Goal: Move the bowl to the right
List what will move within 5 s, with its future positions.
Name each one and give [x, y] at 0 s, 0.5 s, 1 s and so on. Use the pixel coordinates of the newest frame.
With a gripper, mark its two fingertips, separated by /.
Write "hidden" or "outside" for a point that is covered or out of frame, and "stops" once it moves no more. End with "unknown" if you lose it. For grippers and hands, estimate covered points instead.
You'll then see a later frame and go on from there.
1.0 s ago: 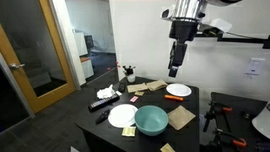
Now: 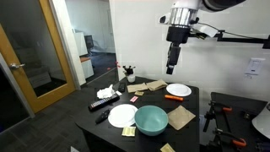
teal bowl: [151, 121] [151, 121] [151, 121] [151, 121] [151, 121] [151, 121] [151, 121] [151, 121] [149, 122] [149, 119] [148, 109]
gripper: [168, 67]/[169, 73] [165, 72]/[166, 78] [161, 83]/[162, 88] [157, 91]/[157, 97] [154, 97]/[153, 103] [152, 101]/[151, 108] [152, 106]/[150, 112] [151, 110]/[150, 115] [150, 113]/[150, 114] [150, 111]/[150, 112] [149, 98]/[149, 98]

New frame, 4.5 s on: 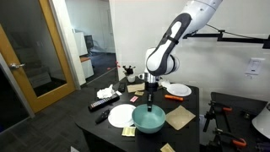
teal bowl: [148, 119] [148, 108] [148, 98] [149, 92] [149, 93] [150, 96] stops
gripper: [150, 111]/[150, 111] [149, 97]/[149, 97] [152, 90]/[151, 91] [154, 87]/[154, 88] [156, 88]/[156, 88] [157, 91]/[156, 91] [158, 91]/[156, 92] [157, 84]/[151, 88] [155, 74]/[148, 80] [157, 66]/[151, 72] [159, 64]/[153, 70]

